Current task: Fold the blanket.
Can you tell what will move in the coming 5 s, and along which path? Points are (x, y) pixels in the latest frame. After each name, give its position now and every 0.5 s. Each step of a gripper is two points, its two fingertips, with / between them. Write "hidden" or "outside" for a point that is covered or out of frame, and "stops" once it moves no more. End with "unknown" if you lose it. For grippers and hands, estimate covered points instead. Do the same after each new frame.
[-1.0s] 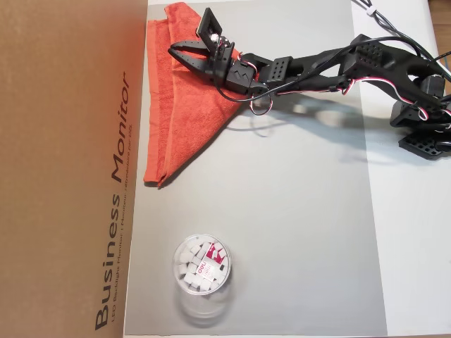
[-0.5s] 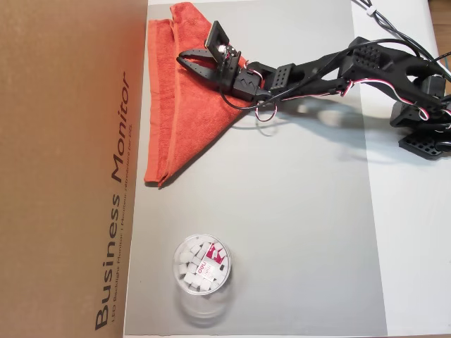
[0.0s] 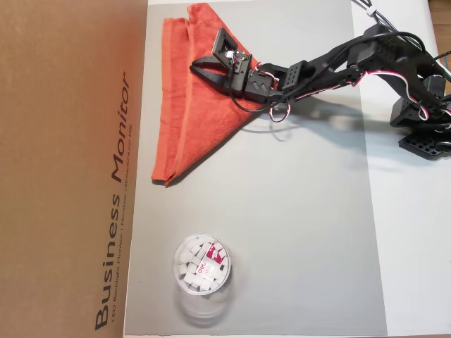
orange-red towel: (202, 92) (217, 98) (224, 100) stops
gripper: (191, 68)/(191, 68) (206, 85)/(206, 85) (212, 97)/(212, 97) (222, 93)/(222, 93) (224, 58)/(224, 58) (240, 49)/(240, 49) (275, 84)/(275, 84) (298, 113)/(298, 113) (316, 123)/(316, 123) (328, 126)/(328, 126) (328, 131)/(328, 130)

